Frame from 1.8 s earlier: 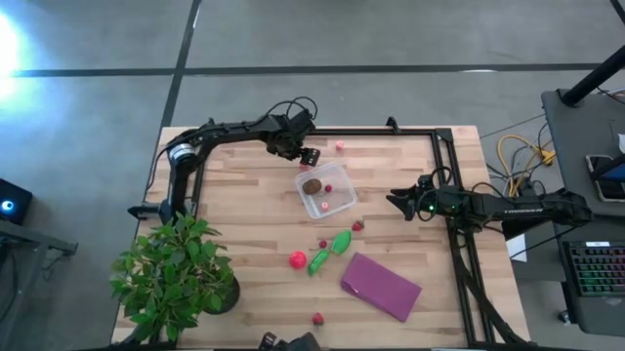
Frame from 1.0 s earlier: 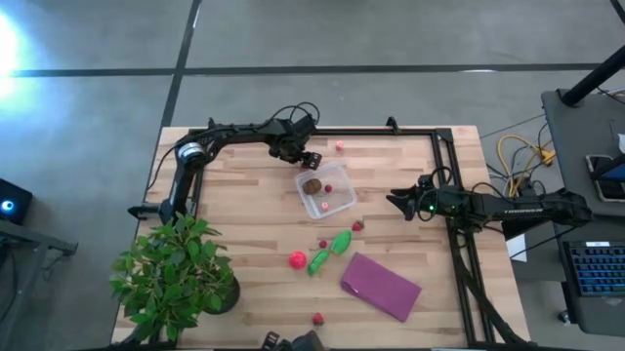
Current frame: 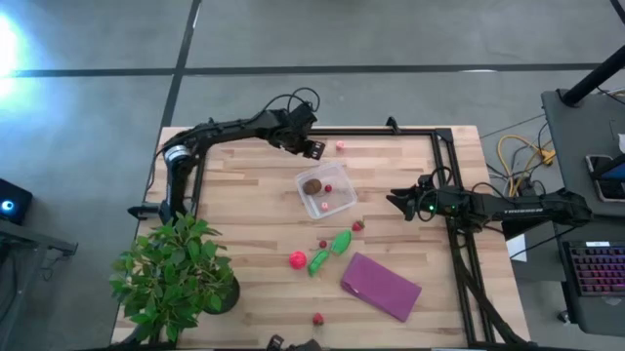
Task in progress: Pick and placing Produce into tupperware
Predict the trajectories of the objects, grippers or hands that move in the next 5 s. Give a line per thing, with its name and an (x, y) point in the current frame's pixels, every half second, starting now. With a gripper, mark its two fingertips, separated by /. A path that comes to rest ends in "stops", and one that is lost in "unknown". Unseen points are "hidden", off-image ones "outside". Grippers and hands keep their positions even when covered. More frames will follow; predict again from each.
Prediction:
left gripper: (302, 153)/(305, 146) (313, 175)/(318, 168) (314, 182)/(324, 169) (312, 157)/(324, 145) (300, 179)/(316, 174) (290, 205)/(307, 208) (278, 235)/(294, 241) (279, 250)/(298, 259) (284, 256)/(306, 265) (284, 259)/(307, 263) (288, 258)/(311, 255)

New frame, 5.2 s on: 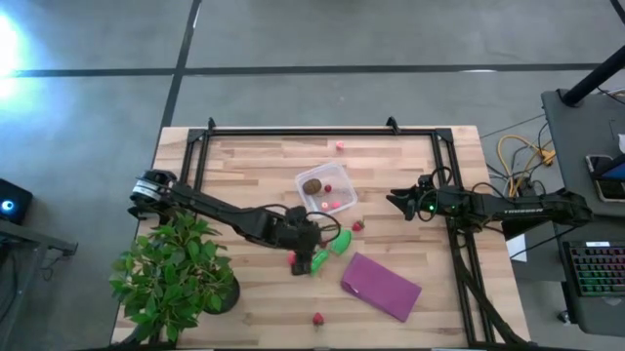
left gripper: (292, 256)/(314, 252) (287, 259)/(310, 257) (283, 261)/(306, 263) (281, 263)/(305, 266) (284, 265)/(308, 265) stops

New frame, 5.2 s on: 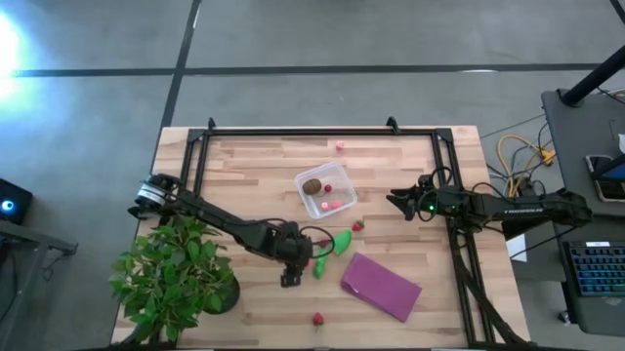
round red fruit: (306, 260) hidden hidden hidden hidden hidden (319, 196) (318, 201) (321, 200) (324, 204) hidden
left gripper: (289, 265)/(311, 262) (290, 265)/(311, 263) (292, 265)/(311, 263) (293, 265)/(311, 263) (298, 253)/(314, 252) (306, 226)/(322, 224) (311, 199)/(327, 194) (310, 203)/(326, 198) (311, 202)/(329, 196) (308, 207)/(332, 201) (303, 229)/(325, 232)

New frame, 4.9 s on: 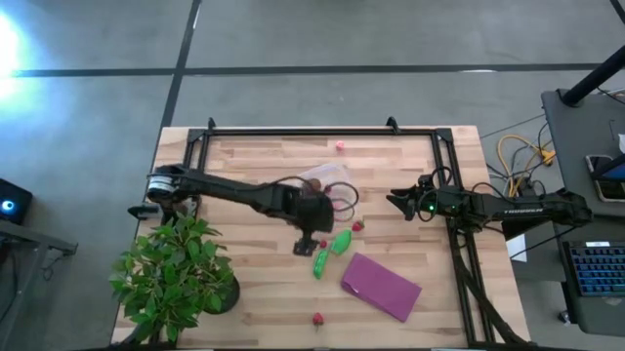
left gripper: (304, 225)/(326, 228) (300, 246)/(322, 248) (296, 267)/(318, 267) (294, 278)/(315, 283) (295, 279)/(312, 293) (293, 275)/(311, 288) (290, 256)/(311, 262) (291, 233)/(313, 229) (288, 208)/(306, 196) (281, 197)/(296, 182) (278, 197)/(294, 181)

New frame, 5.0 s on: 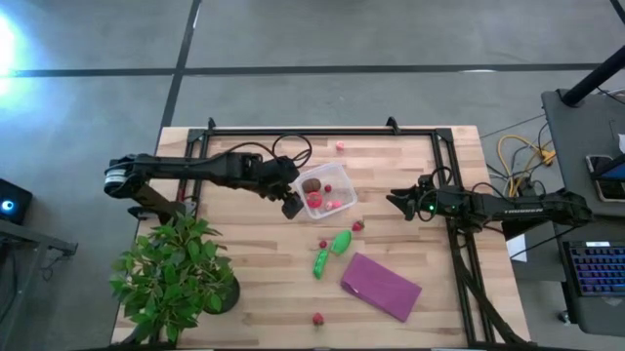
left gripper: (278, 197)/(294, 181) (277, 200)/(292, 183) (285, 244)/(295, 224) (290, 273)/(299, 253) (291, 286)/(302, 266) (292, 298)/(305, 280) (293, 306)/(307, 288) (293, 306)/(307, 288) (292, 308)/(307, 289) stops

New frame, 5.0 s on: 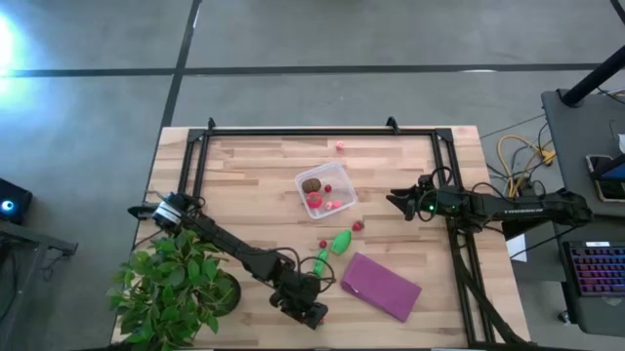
left gripper: (295, 311)/(310, 292) (293, 311)/(308, 292) (295, 307)/(310, 288) (298, 300)/(314, 284) (302, 299)/(322, 291) (300, 302)/(321, 307) (300, 296)/(317, 309) (301, 297)/(317, 313) (301, 303)/(317, 319) stops

